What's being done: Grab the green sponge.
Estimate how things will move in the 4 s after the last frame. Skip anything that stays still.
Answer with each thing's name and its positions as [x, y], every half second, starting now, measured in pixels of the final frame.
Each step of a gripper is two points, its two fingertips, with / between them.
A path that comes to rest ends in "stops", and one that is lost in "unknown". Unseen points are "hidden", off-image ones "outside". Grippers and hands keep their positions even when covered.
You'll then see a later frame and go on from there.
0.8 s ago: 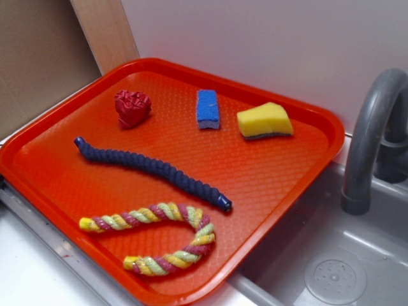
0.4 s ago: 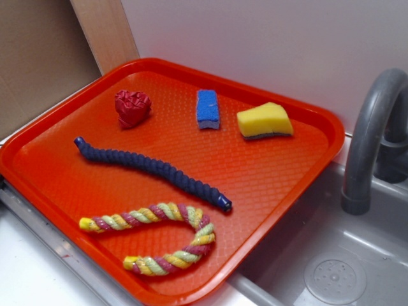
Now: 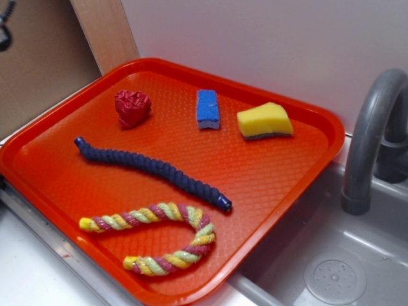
yellow sponge with dark green pad: [265, 121] [265, 121] [265, 121] [265, 121] [266, 122] [265, 126] [227, 121] [127, 85] [64, 55]
blue sponge: [208, 110] [208, 110] [208, 110] [208, 110] [207, 110] [207, 110] [203, 110] [197, 111] [195, 112]
robot's right gripper: outside/[1, 32] [100, 51]/[117, 70] [183, 68]/[200, 93] [222, 95]/[243, 122] [246, 114]/[268, 141] [255, 116]/[274, 137] [217, 121]/[231, 134] [114, 80]/[128, 91] [25, 55]/[40, 62]

